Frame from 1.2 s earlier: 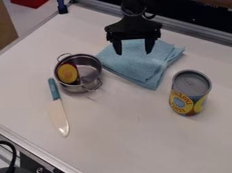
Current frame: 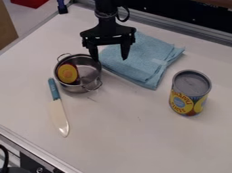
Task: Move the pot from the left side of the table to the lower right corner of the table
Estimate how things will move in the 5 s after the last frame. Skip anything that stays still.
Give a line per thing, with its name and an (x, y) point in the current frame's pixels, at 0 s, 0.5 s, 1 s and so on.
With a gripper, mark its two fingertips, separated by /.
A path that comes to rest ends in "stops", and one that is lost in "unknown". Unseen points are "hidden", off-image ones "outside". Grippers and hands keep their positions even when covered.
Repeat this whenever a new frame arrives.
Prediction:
steel pot: (78, 73) (78, 73) (78, 73) (81, 72) (81, 71) (77, 63) (77, 60) (82, 72) (98, 102) (122, 127) (139, 129)
red and yellow toy food: (68, 73) (68, 73) (68, 73) (75, 72) (78, 70) (70, 64) (67, 61) (74, 71) (89, 101) (110, 126) (125, 127)
blue folded cloth: (140, 59) (140, 59) (140, 59) (138, 60) (134, 60) (132, 61) stops
black robot gripper: (96, 61)/(124, 60) (93, 68)/(120, 66) (92, 75)/(117, 72) (99, 75)/(114, 75) (101, 73)/(107, 74) (96, 63)/(102, 64) (97, 59)/(103, 59) (103, 75)/(109, 76) (121, 110)/(128, 112) (146, 137)/(154, 139) (162, 141)/(171, 143)

